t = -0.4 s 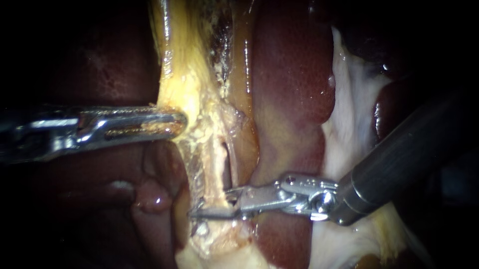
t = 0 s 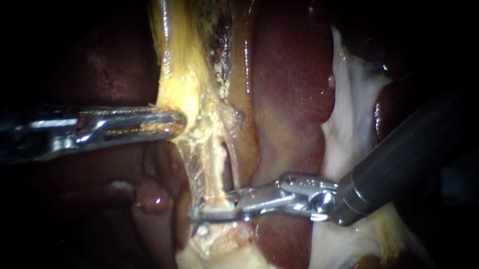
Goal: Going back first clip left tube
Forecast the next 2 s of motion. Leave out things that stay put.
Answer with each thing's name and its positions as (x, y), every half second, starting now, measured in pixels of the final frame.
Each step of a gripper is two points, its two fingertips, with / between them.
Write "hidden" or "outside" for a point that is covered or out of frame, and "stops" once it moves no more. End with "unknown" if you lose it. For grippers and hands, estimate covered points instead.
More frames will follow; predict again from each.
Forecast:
yellow gallbladder with ducts: (192, 93) (191, 93) (191, 91) (198, 90) (209, 90)
left gripper: (186, 117)/(183, 130) (184, 117)/(181, 130) (183, 114)/(181, 126) (191, 110)/(189, 121) (204, 106)/(202, 117)
right gripper: (194, 210)/(192, 217) (207, 189)/(213, 228) (252, 150)/(258, 197) (279, 127)/(284, 179) (278, 127)/(283, 179)

